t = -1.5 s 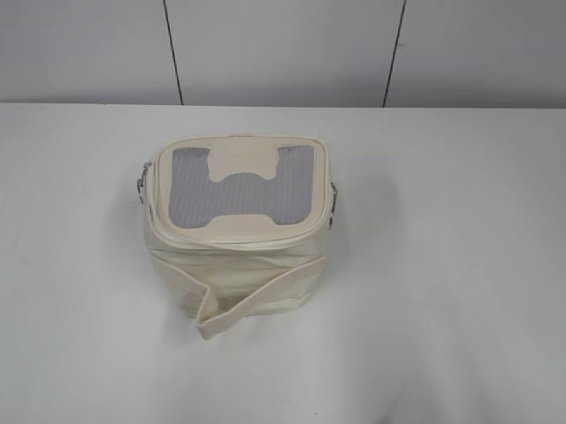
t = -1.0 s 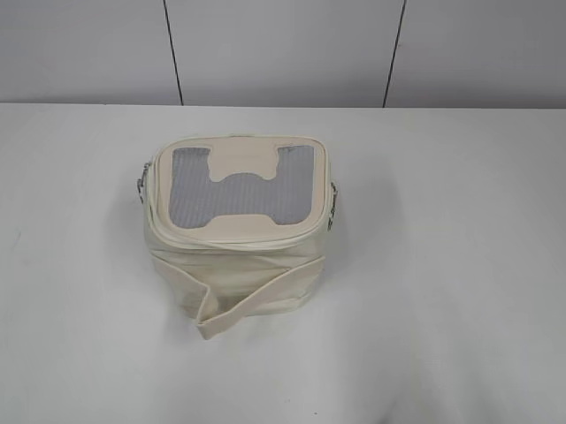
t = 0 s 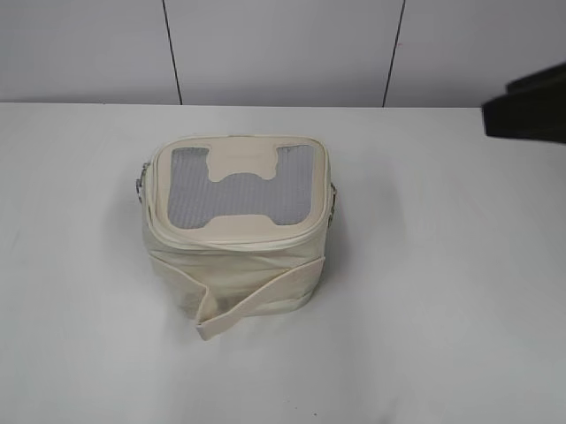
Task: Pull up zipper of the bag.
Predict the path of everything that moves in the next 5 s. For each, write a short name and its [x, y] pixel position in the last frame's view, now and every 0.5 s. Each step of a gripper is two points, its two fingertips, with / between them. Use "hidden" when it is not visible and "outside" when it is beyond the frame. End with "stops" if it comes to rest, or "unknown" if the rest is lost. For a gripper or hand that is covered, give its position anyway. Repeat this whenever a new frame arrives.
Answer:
metal ring zipper pull: [142, 182] [142, 182] [142, 182] [139, 183] [139, 185] [139, 187] [139, 186] [137, 179] [138, 178] [136, 199] [143, 243]
robot's left gripper: outside outside [63, 180]/[88, 183] [62, 175]/[87, 176] [74, 189]/[95, 201] [108, 189]/[129, 215] [117, 200]/[140, 222] [126, 184]/[144, 201] [132, 194]/[132, 194] [120, 223]/[120, 223] [133, 285]/[133, 285]
robot's right gripper: [489, 119]/[508, 100] [254, 94]/[263, 82] [211, 122]/[221, 113] [180, 156]/[191, 148] [182, 161]/[186, 159] stops

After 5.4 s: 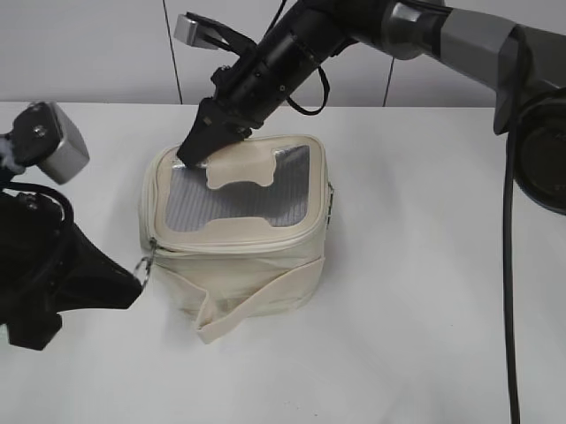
metal ring zipper pull: [146, 263] [192, 271] [238, 279] [264, 269] [259, 273] [259, 272] [259, 269] [259, 268] [259, 268] [259, 268] [262, 264]
robot's left gripper: [134, 298]/[134, 298] [287, 316]/[287, 316] [251, 333]/[261, 352] [91, 180]/[113, 193] [211, 78]/[231, 89] [286, 125]/[299, 142] [282, 152]/[283, 154] stops
robot's right gripper: [184, 163]/[187, 161] [184, 162]/[187, 161] [183, 161]/[194, 158] [276, 91]/[291, 95] [349, 153]/[366, 154] [359, 218]/[376, 219] [355, 213]/[372, 214] [333, 223]/[352, 217] [321, 236]/[342, 228] [324, 208]/[324, 208] [340, 253]/[341, 253]

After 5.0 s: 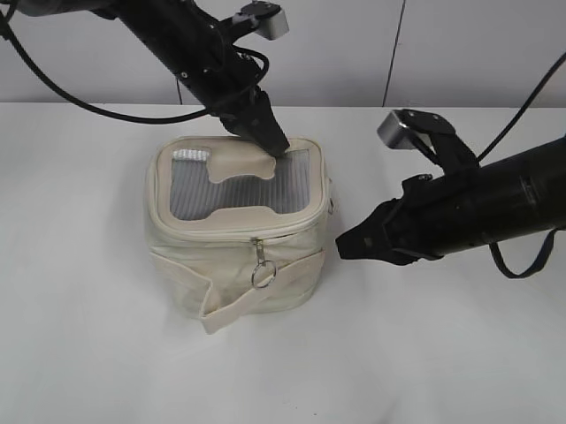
metal ring zipper pull: [263, 264] [263, 264] [261, 263] [259, 262] [256, 260] [248, 257] [241, 254] [234, 258] stops
metal ring zipper pull: [331, 198] [330, 202] [326, 213] [322, 224] [311, 236] [281, 246] [250, 256] [253, 258] [256, 256] stops
robot's left gripper: [281, 150]/[282, 152] [281, 150]/[282, 152] [281, 149]/[282, 150] [281, 149]/[282, 150] [281, 148]/[282, 149] [281, 148]/[283, 149] [282, 143]/[286, 145] [260, 88]/[275, 90] [9, 87]/[32, 95] outside outside
robot's right gripper: [340, 249]/[341, 249] [326, 233]/[349, 229] [316, 210]/[319, 209] [341, 234]/[342, 234] [294, 281]/[294, 280] [234, 281]/[235, 280] [221, 314]/[230, 310] [332, 329]/[370, 306] outside outside outside

